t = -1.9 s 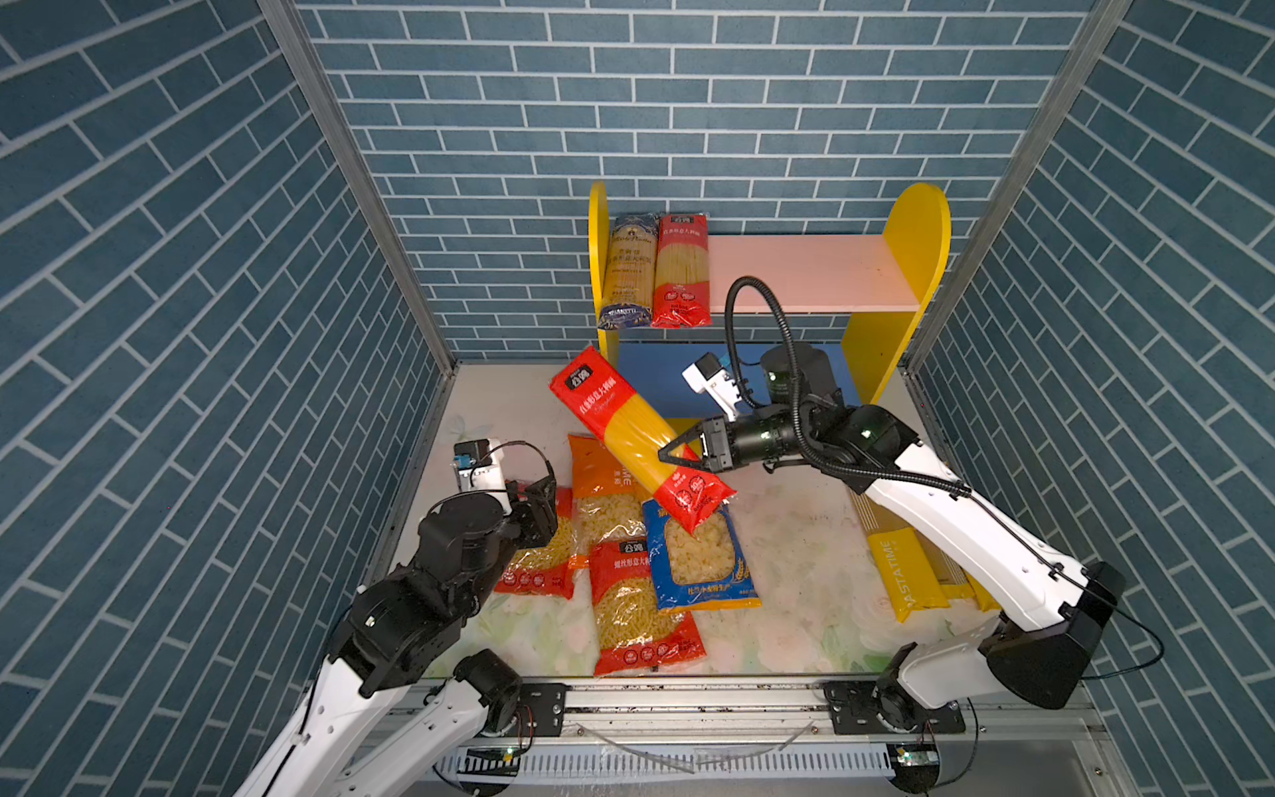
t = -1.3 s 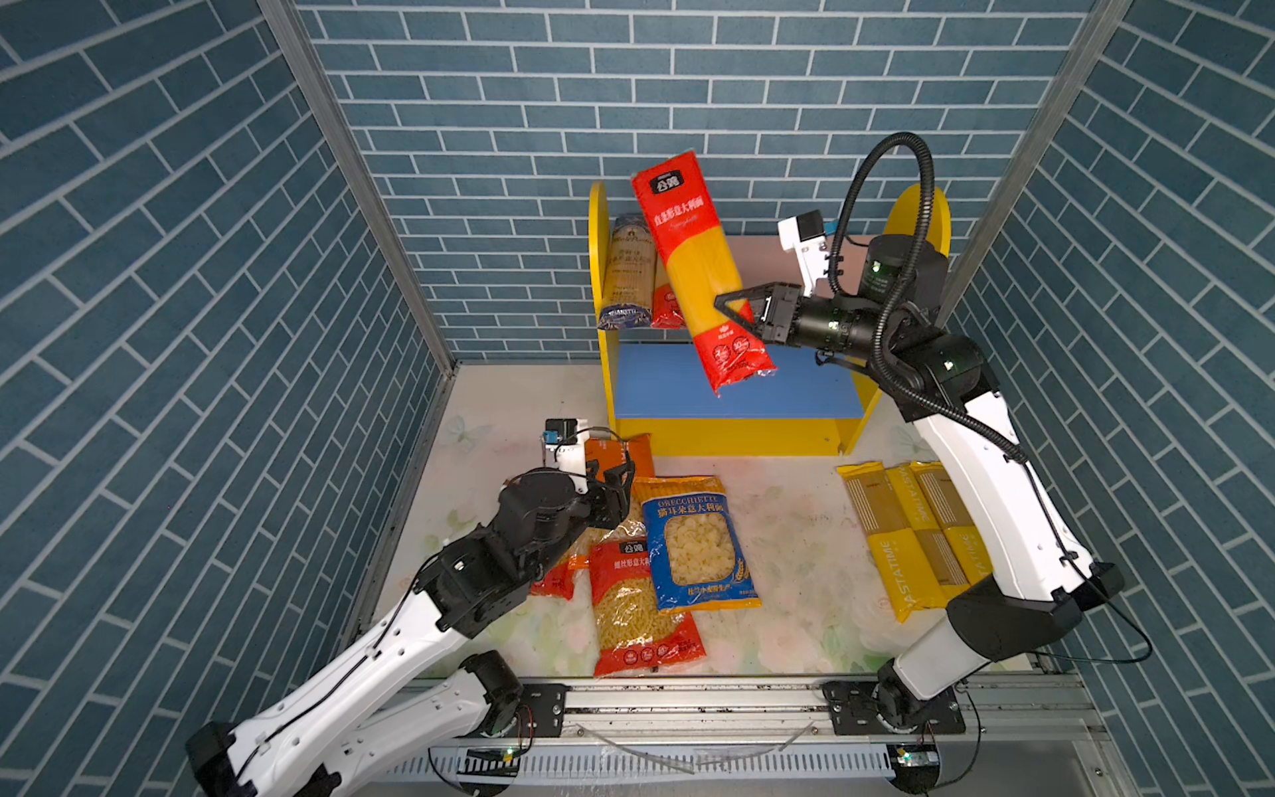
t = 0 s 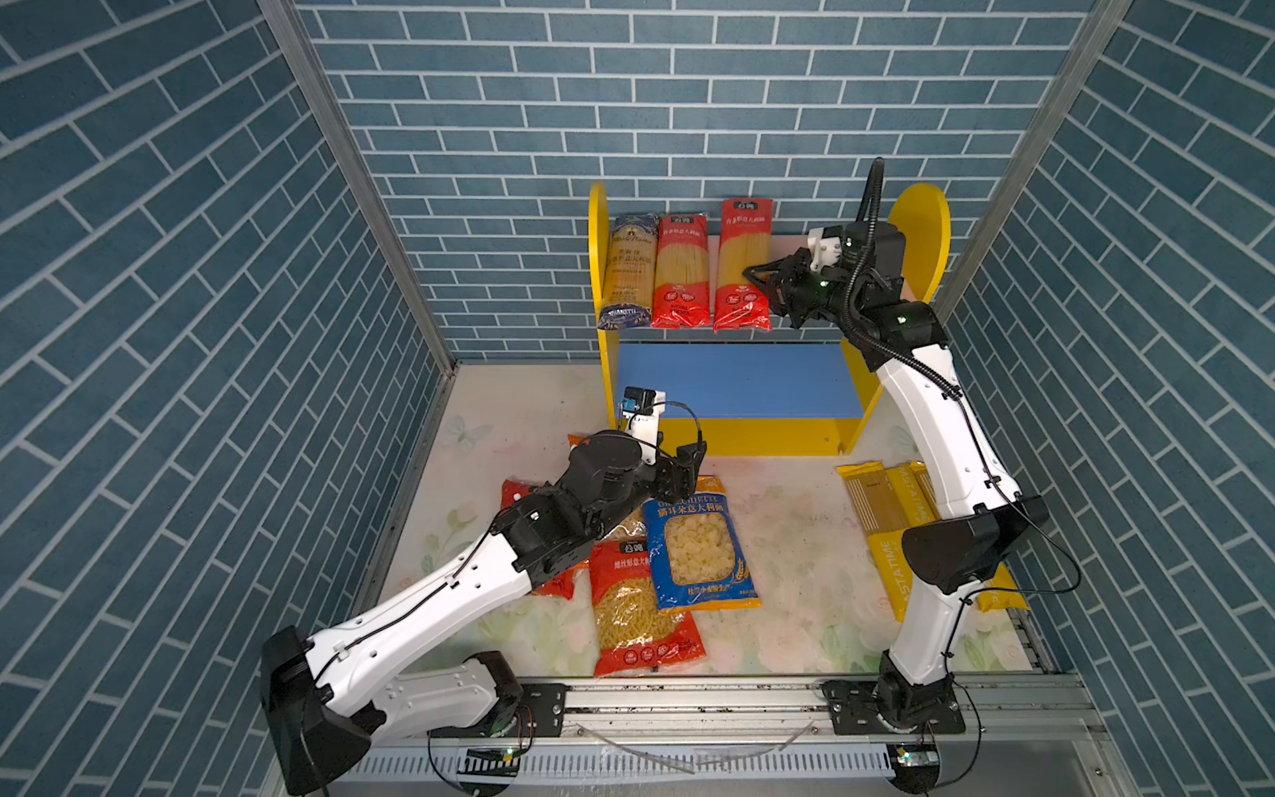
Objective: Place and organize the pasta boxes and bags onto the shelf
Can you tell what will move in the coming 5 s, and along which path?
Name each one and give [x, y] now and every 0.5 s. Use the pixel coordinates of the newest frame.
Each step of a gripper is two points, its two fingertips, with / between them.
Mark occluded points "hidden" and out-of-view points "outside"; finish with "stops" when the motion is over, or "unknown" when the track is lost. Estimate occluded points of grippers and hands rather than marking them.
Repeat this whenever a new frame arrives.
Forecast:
yellow spaghetti bag: [890, 538] [890, 538] [890, 538] [890, 538] [890, 538] [890, 538] [890, 538] [890, 538] [890, 538] [865, 531] [835, 526]
robot's left gripper: [665, 436]/[706, 446] [666, 436]/[706, 447] [674, 429]/[715, 441] [672, 429]/[713, 441] [668, 432]/[709, 443] [660, 434]/[707, 446] [636, 445]/[690, 457] [708, 503]/[757, 525] [732, 517]/[780, 541] stops
robot's right gripper: [746, 271]/[748, 277] [753, 269]/[761, 286] [764, 304]/[775, 323] [738, 310]/[742, 317] [733, 303]/[735, 306] [731, 309]/[743, 323] [771, 371]/[788, 379] [804, 507]/[828, 516] [874, 526]/[900, 547] [853, 529]/[876, 548] [800, 522]/[823, 539]

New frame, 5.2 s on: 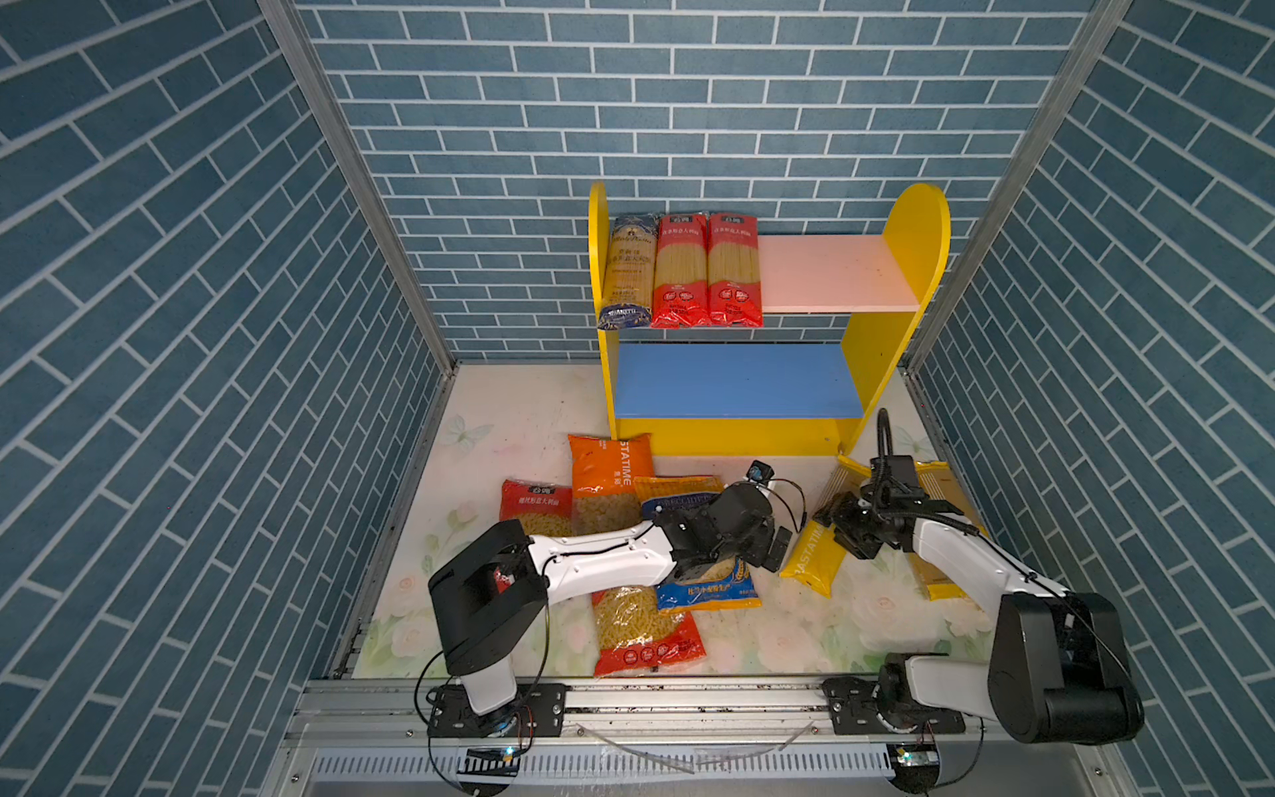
yellow spaghetti bag: [827, 526] [829, 522] [827, 518] [813, 512] [797, 501] [755, 492] [717, 498] [712, 485] [710, 477] [706, 476] [703, 458]
robot's left gripper: [741, 512]/[788, 538] [761, 526]/[805, 550] [760, 526]/[804, 549] [750, 497]/[797, 520] [707, 481]/[754, 500] [680, 478]/[717, 482] [697, 463]/[727, 468] [697, 455]/[719, 459] [710, 441]/[723, 447] [711, 439]/[718, 442] [707, 423]/[714, 425]
robot's right gripper: [813, 518]/[833, 538] [836, 521]/[854, 545] [827, 523]/[831, 530] [825, 517]/[827, 520] [801, 500]/[803, 502] [759, 493]/[761, 494] [724, 501]/[725, 501] [720, 491]/[721, 490] [718, 486]/[719, 485] [718, 483]/[719, 482] [718, 483]/[722, 474]

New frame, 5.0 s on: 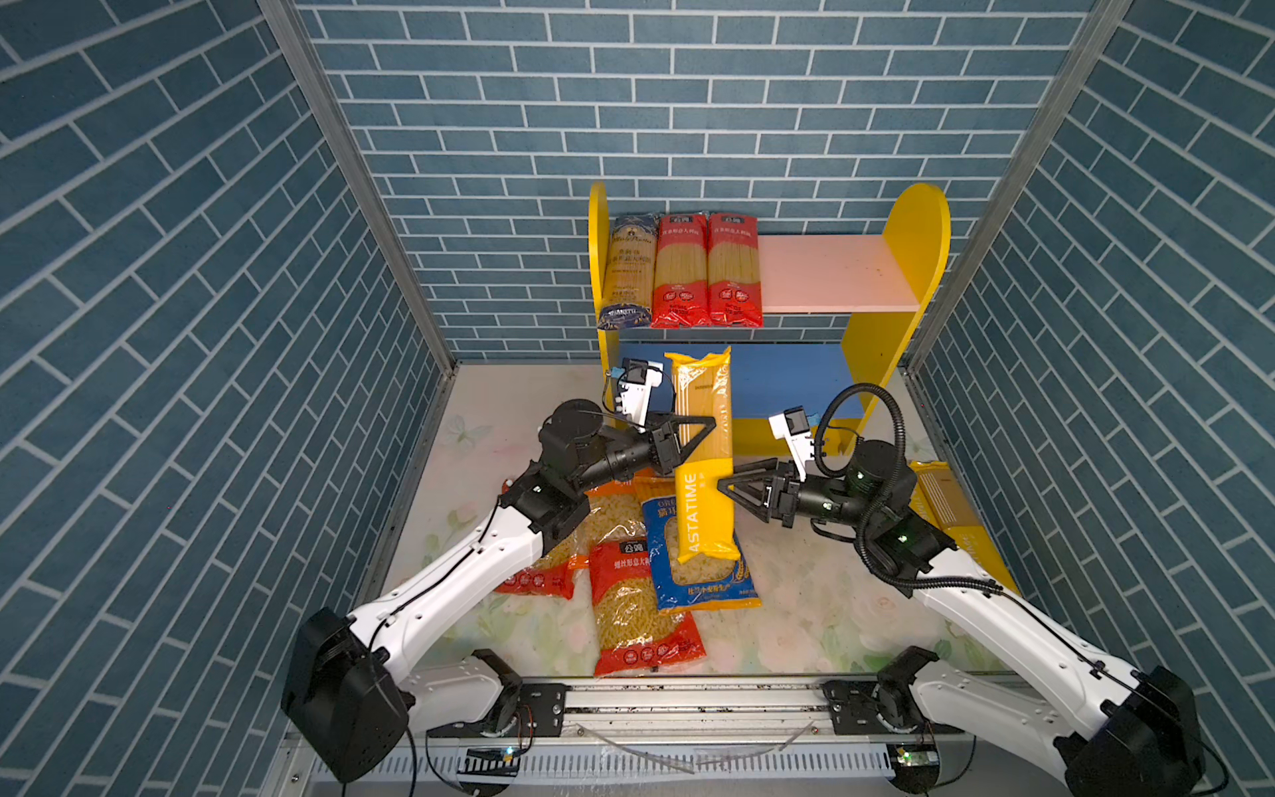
yellow spaghetti bag: [703, 456] [709, 371] [725, 361] [729, 329] [740, 303] [775, 270] [797, 267] stops
robot's left gripper: [707, 419]/[714, 422] [712, 336]/[721, 341] [724, 324]/[733, 325] [727, 288]/[735, 286] [725, 263]/[746, 250] [715, 277]/[742, 262] [692, 304]/[721, 293] [692, 344]/[725, 340] [690, 357]/[725, 359] [700, 369]/[736, 377] [727, 420]/[767, 445]
robot's right gripper: [719, 484]/[722, 475] [722, 482]/[728, 470] [731, 443]/[740, 434] [741, 407]/[744, 404] [755, 374]/[757, 375] [787, 323]/[788, 326] [807, 299]/[808, 304] [788, 291]/[789, 297] [790, 288]/[794, 300] [800, 298]/[810, 315] [821, 361]/[839, 373]

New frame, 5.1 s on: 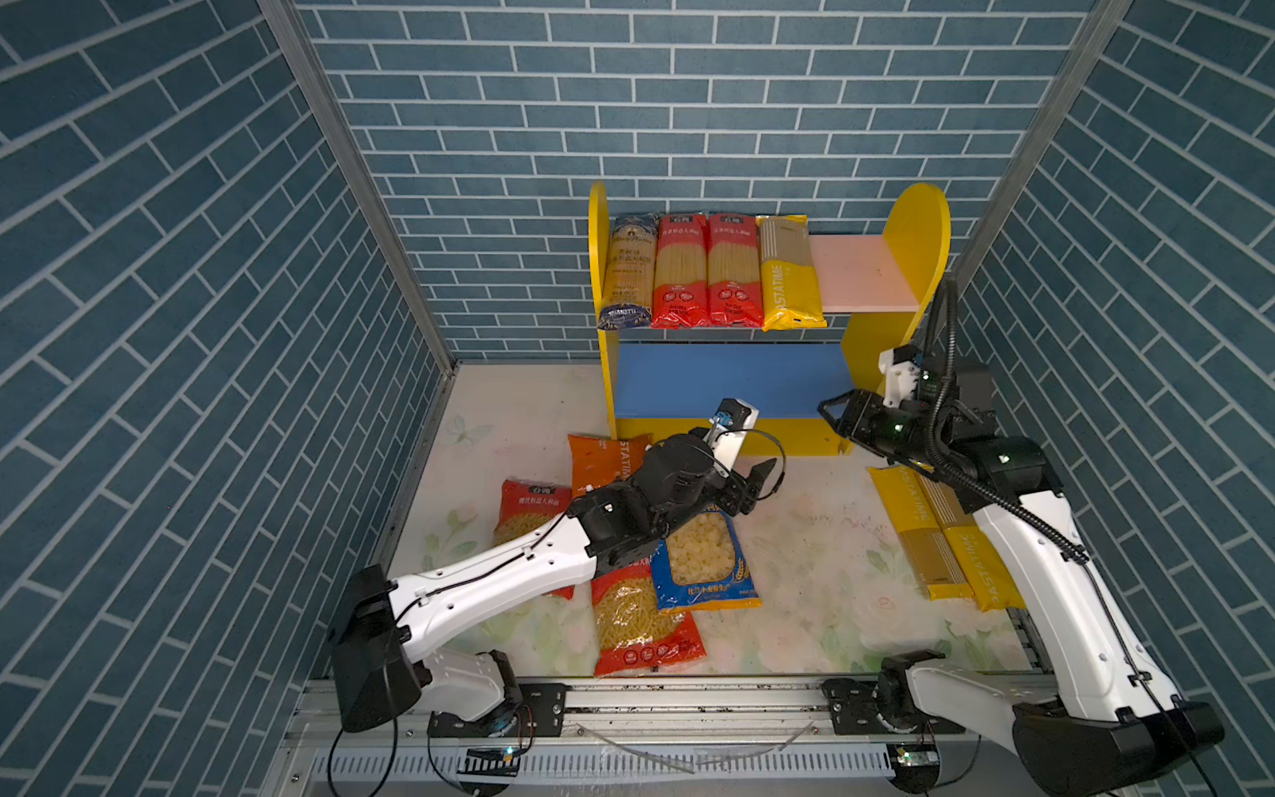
yellow spaghetti bag: [918, 532] [919, 532] [918, 530] [898, 527] [878, 524] [857, 525] [837, 525] [816, 526] [814, 527] [809, 532] [785, 525]
robot's left gripper: [735, 435]/[774, 462] [758, 490]/[793, 518] [755, 499]/[791, 525] [755, 499]/[791, 525] [755, 499]/[791, 525] [754, 502]/[791, 527] [755, 501]/[791, 526] [754, 502]/[790, 527] [751, 503]/[787, 528] [737, 490]/[775, 509] [691, 470]/[729, 479]
robot's right gripper: [821, 405]/[841, 416] [863, 504]/[889, 523] [912, 519]/[933, 544] [885, 514]/[903, 535] [869, 516]/[887, 539] [882, 516]/[898, 538] [829, 529]/[842, 541] [816, 531]/[836, 552] [818, 521]/[822, 525] [824, 528]/[826, 530] [792, 516]/[794, 517]

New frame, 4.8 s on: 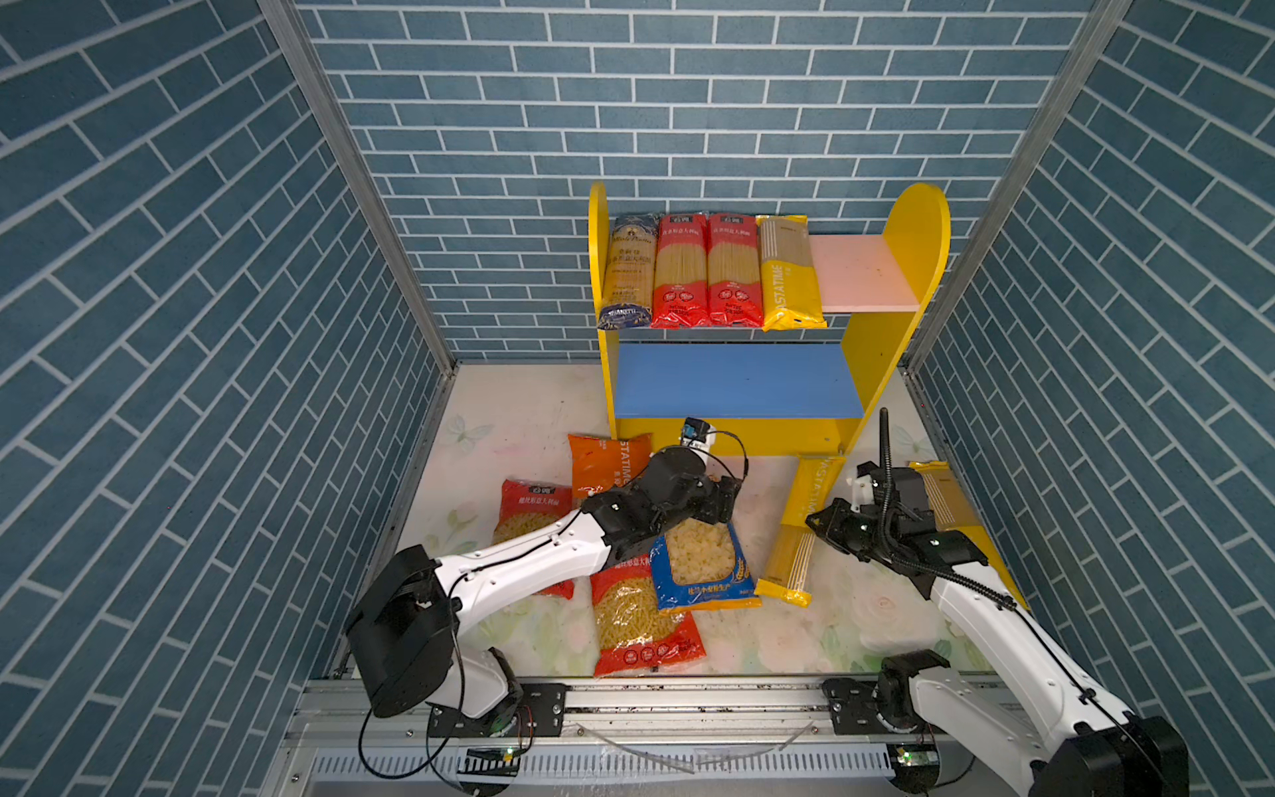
yellow spaghetti bag: [801, 528] [754, 518] [724, 505] [716, 493] [717, 488] [717, 469] [717, 450] [717, 425] [719, 381] [727, 357] [735, 348]
robot's left gripper: [703, 473]/[741, 484] [687, 470]/[727, 478] [693, 467]/[722, 471] [706, 456]/[723, 462] [714, 452]/[721, 456] [714, 444]/[721, 448] [714, 431]/[721, 434] [716, 389]/[723, 393] [710, 342]/[718, 343] [718, 315]/[726, 315] [727, 312]/[734, 310]
robot's right gripper: [807, 521]/[810, 522] [760, 501]/[762, 501] [733, 506]/[734, 505] [728, 496]/[729, 494] [729, 489]/[730, 488] [731, 483]/[734, 480] [731, 482]/[739, 474] [729, 478]/[738, 465] [751, 454]/[755, 445] [747, 444]/[750, 439] [755, 414]/[753, 413]

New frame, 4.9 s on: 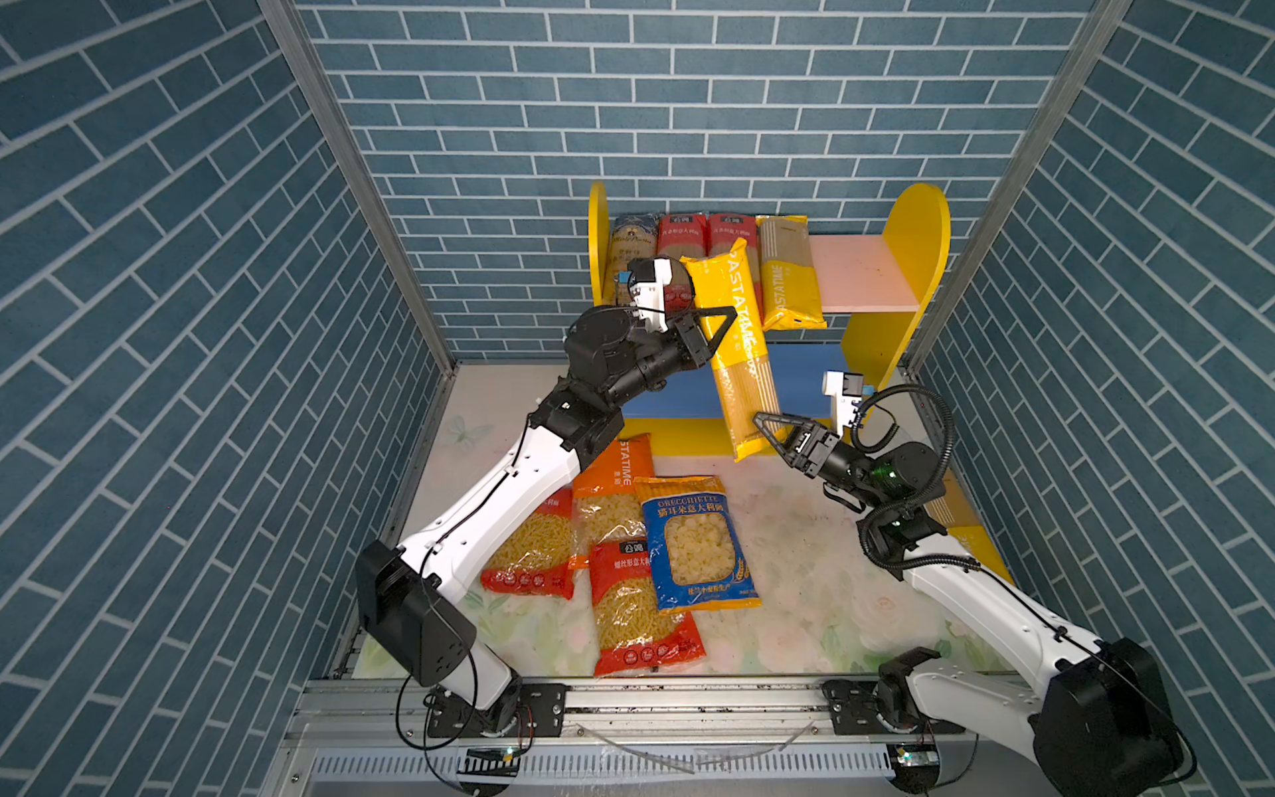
yellow spaghetti bag: [735, 351] [735, 335] [751, 302] [815, 273] [875, 264] [855, 268] [835, 273] stops
robot's left gripper: [726, 311]/[733, 309] [725, 299]/[732, 296] [706, 282]/[728, 272] [692, 326]/[715, 318] [695, 391]/[720, 386] [712, 417]/[739, 413] [717, 420]/[743, 417] [719, 434]/[749, 435] [734, 480]/[768, 494] [729, 492]/[764, 508] [725, 495]/[760, 512]
robot's right gripper: [756, 416]/[754, 414] [757, 404]/[755, 402] [768, 360]/[767, 361] [840, 312]/[840, 318] [877, 295]/[876, 303] [844, 289]/[843, 297] [843, 277]/[842, 304] [854, 330]/[859, 354] [860, 469]/[878, 492] [935, 507]/[957, 536] [968, 504]/[985, 534]

